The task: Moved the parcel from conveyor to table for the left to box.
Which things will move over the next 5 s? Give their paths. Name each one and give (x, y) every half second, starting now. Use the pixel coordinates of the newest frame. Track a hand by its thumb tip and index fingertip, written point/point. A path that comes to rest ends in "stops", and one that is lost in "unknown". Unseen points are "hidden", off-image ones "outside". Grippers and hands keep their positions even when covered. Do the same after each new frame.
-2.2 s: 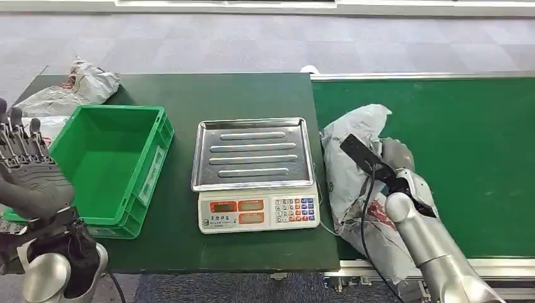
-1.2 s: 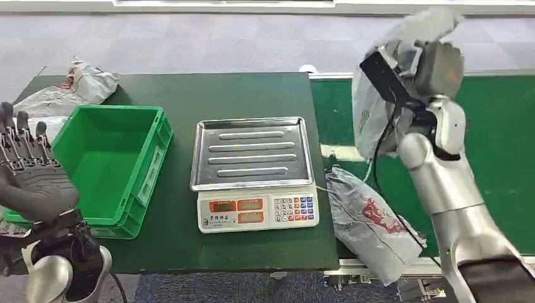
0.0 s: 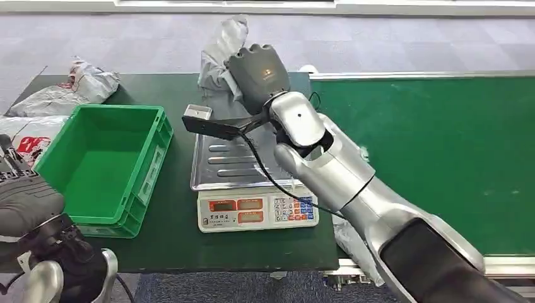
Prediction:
large grey plastic mailer parcel: (235, 90) (238, 114) (238, 116) (252, 164) (275, 193) (289, 206) stops
left robot hand: (0, 186)/(0, 142) (0, 188)/(0, 130) (0, 180)/(0, 121) (0, 175)/(0, 121) (0, 181)/(0, 126) (0, 188)/(0, 134) (80, 187)/(74, 105) (232, 182)/(257, 126) (248, 195)/(275, 145) (265, 222)/(292, 185) (273, 226)/(292, 203)
right robot hand: (229, 81)/(227, 64) (241, 136)/(243, 119) (243, 136)/(253, 103) (269, 101)/(296, 45) (284, 91)/(315, 27) (303, 93)/(337, 24) (395, 158)/(459, 69) (431, 198)/(508, 131) (427, 178)/(514, 137) (428, 175)/(520, 146) (430, 179)/(523, 152)

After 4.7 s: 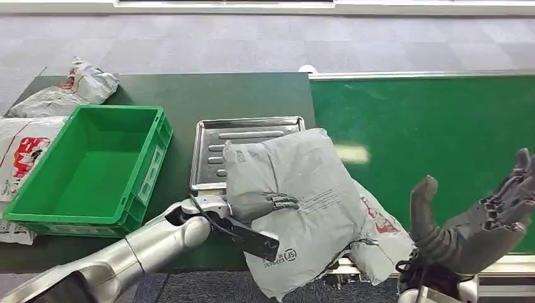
large grey plastic mailer parcel: (293, 208) (286, 212) (280, 216) (269, 218) (269, 218) (269, 218) (269, 220) (269, 222) (268, 222) (260, 215) (215, 173)
left robot hand: (272, 237)/(298, 207) (273, 219)/(288, 200) (275, 201)/(278, 194) (251, 177)/(259, 173) (253, 212)/(267, 179) (265, 247)/(284, 197) (268, 253)/(289, 209) (267, 258)/(291, 215) (266, 248)/(286, 218) (258, 226)/(269, 214) (222, 187)/(230, 172)
right robot hand: (431, 177)/(523, 151) (430, 180)/(522, 154) (429, 182)/(521, 157) (437, 185)/(530, 160) (438, 180)/(532, 155) (437, 176)/(530, 151) (431, 179)/(518, 152) (422, 180)/(505, 151) (418, 181)/(502, 152) (417, 184)/(502, 154) (423, 186)/(510, 157)

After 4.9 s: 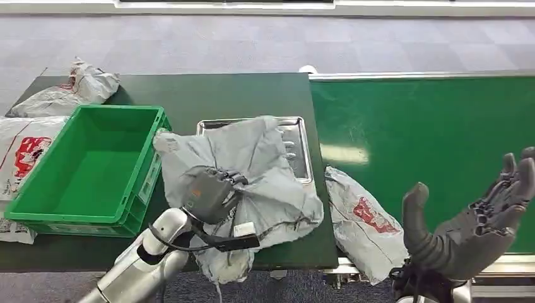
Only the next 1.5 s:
large grey plastic mailer parcel: (236, 187) (134, 116) (79, 127) (52, 169)
left robot hand: (239, 197)/(247, 182) (154, 147)/(163, 128) (80, 143)/(84, 125) (45, 168)/(40, 155)
right robot hand: (421, 185)/(509, 155) (428, 193)/(515, 166) (446, 213)/(531, 207) (450, 218)/(534, 218)

